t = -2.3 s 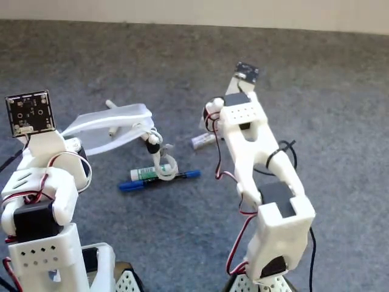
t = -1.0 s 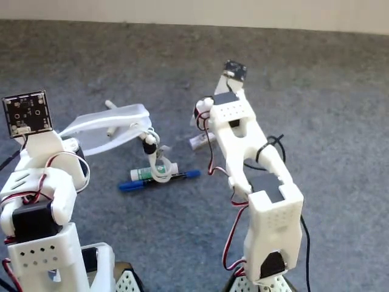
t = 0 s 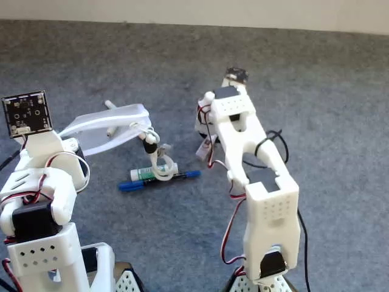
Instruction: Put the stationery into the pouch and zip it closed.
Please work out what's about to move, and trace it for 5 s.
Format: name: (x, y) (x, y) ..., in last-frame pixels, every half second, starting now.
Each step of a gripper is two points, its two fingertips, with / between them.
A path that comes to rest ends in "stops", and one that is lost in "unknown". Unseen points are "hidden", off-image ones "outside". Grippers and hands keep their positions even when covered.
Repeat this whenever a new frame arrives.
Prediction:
translucent mesh zipper pouch: (105, 130) (105, 130) (105, 130) (107, 129) (108, 128) (108, 128) (108, 128) (108, 128) (113, 128) (117, 128) (118, 129)
lilac eraser: (207, 145) (208, 137) (211, 132) (209, 133) (201, 142) (190, 152) (194, 140) (198, 128) (189, 127) (164, 131) (135, 134)
left gripper: (57, 136)/(60, 135) (57, 136)/(60, 135) (57, 136)/(60, 135) (58, 137)/(62, 136) (60, 138)/(63, 137) (60, 138)/(63, 137) (60, 138)/(63, 137) (60, 138)/(63, 137) (65, 137)/(69, 136) (70, 137)/(73, 136) (70, 137)/(74, 136)
right gripper: (205, 139)/(215, 144) (205, 131)/(215, 135) (206, 126)/(216, 128) (203, 127)/(214, 127) (195, 136)/(205, 134) (182, 146)/(194, 143) (184, 135)/(199, 131) (185, 123)/(203, 118) (175, 122)/(193, 117) (150, 127)/(168, 120) (122, 132)/(136, 122)

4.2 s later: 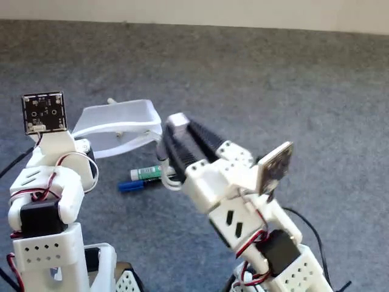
translucent mesh zipper pouch: (116, 128) (117, 129) (118, 130) (117, 127) (119, 132) (118, 131) (118, 130) (117, 130) (116, 131) (110, 131) (78, 137)
lilac eraser: (182, 129) (153, 132) (123, 136) (131, 128) (126, 147) (125, 147) (124, 147) (122, 148) hidden hidden hidden
left gripper: (69, 137)/(73, 136) (70, 137)/(74, 136) (70, 137)/(74, 136) (71, 137)/(75, 136) (71, 137)/(75, 136) (71, 137)/(75, 136) (70, 137)/(74, 136) (71, 137)/(74, 136) (71, 137)/(75, 136) (65, 138)/(68, 137) (35, 143)/(38, 141)
right gripper: (168, 125)/(187, 119) (139, 129)/(155, 121) (110, 134)/(123, 123) (119, 125)/(131, 114) (112, 144)/(123, 131) (118, 152)/(130, 135) (125, 155)/(136, 141) (123, 154)/(125, 151) (118, 146)/(121, 143) (147, 139)/(150, 136) (153, 139)/(156, 136)

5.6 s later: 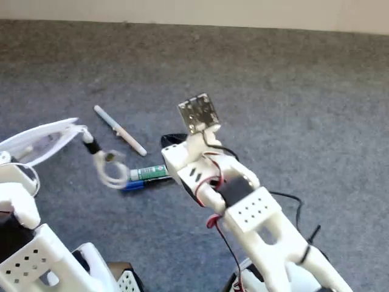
translucent mesh zipper pouch: (40, 143) (38, 144) (36, 145) (35, 145) (35, 145) (35, 145) (47, 142) (77, 133) (106, 120) (113, 133) (113, 138)
lilac eraser: (44, 142) (42, 143) (40, 145) (40, 145) (40, 145) (40, 145) (51, 142) (68, 138) hidden hidden hidden
pastel blue and pink pen: (120, 130) (120, 130) (120, 130) (120, 130) (121, 130) (125, 128) (142, 122) (179, 123) (222, 133) (231, 165) (234, 179)
left gripper: (0, 150)/(2, 147) outside outside outside outside outside outside (26, 137)/(30, 135) (52, 119)/(56, 117) (63, 128)/(66, 126) (64, 133)/(68, 131)
right gripper: (162, 139)/(165, 136) (146, 144)/(154, 138) (131, 148)/(144, 140) (128, 147)/(140, 138) (130, 145)/(137, 140) (133, 142)/(139, 137) (148, 137)/(155, 133) (181, 140)/(189, 137) (222, 152)/(230, 150) (230, 182)/(239, 179) (231, 187)/(241, 184)

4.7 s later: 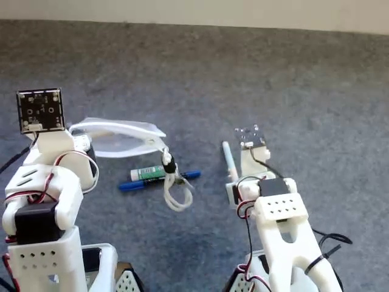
translucent mesh zipper pouch: (115, 137) (112, 138) (108, 138) (105, 138) stops
pastel blue and pink pen: (234, 178) (234, 180) (234, 181) (234, 182) (232, 183) (231, 182) (230, 183) (216, 185) (197, 173) (166, 158) (135, 146)
left gripper: (67, 132)/(70, 130) (63, 133)/(67, 132) (59, 135)/(63, 133) (55, 136)/(59, 134) stops
right gripper: (233, 193)/(242, 191) (230, 182)/(241, 179) (226, 171)/(240, 167) (223, 161)/(237, 158) (222, 158)/(233, 156) (224, 156)/(231, 154) (221, 154)/(229, 153) (202, 156)/(212, 152) (179, 146)/(191, 141) (150, 134)/(163, 129) (121, 125)/(135, 119)

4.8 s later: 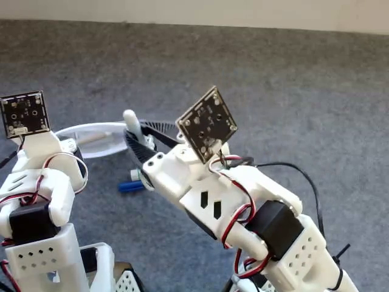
translucent mesh zipper pouch: (104, 138) (104, 138) (104, 138) (105, 139) (105, 139) (108, 141) (106, 139) (99, 137) (75, 137) (69, 137) (69, 137)
pastel blue and pink pen: (140, 150) (127, 139) (115, 127) (110, 126) (108, 153) (112, 151) (112, 143) (107, 140) (81, 140) (74, 141) (74, 141)
left gripper: (53, 136)/(57, 134) (53, 136)/(57, 134) (53, 136)/(57, 134) (53, 136)/(57, 134) (53, 136)/(57, 134) (56, 136)/(60, 135) (55, 137)/(59, 136) (48, 137)/(52, 136) (26, 144)/(30, 142) (21, 146)/(24, 144) (21, 146)/(24, 144)
right gripper: (126, 129)/(139, 123) (114, 118)/(128, 112) (102, 107)/(116, 102) (98, 109)/(112, 103) (98, 156)/(104, 142) (99, 158)/(108, 140) (112, 165)/(123, 138) (121, 166)/(134, 139) (152, 149)/(169, 136) (161, 167)/(177, 156) (150, 179)/(165, 166)

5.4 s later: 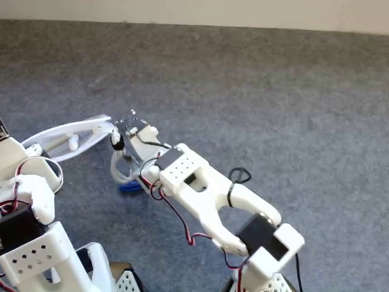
translucent mesh zipper pouch: (69, 137) (67, 137) (67, 137) (67, 137) (67, 137) (67, 137) (67, 137) (75, 137) (79, 136) stops
pastel blue and pink pen: (74, 141) (73, 141) (73, 141) (73, 141) (73, 141) (73, 141) (73, 141) (78, 140) (81, 140) stops
green and white glue stick: (154, 172) (157, 170) hidden hidden hidden hidden (170, 147) (171, 136) (155, 144) (132, 148) (99, 123)
left gripper: (21, 146)/(24, 144) (19, 146)/(23, 144) (19, 146)/(23, 144) (19, 146)/(23, 144) (19, 146)/(23, 144) (19, 146)/(23, 144) (19, 146)/(23, 144) (26, 143)/(30, 141) (31, 141)/(34, 139) stops
right gripper: (150, 178)/(163, 165) (153, 176)/(166, 167) (157, 173)/(169, 164) (161, 169)/(172, 161) (165, 165)/(175, 158) (164, 158)/(175, 151) (164, 151)/(176, 144) (161, 136)/(177, 130) (142, 142)/(160, 133) (116, 146)/(136, 133) (82, 120)/(103, 108)

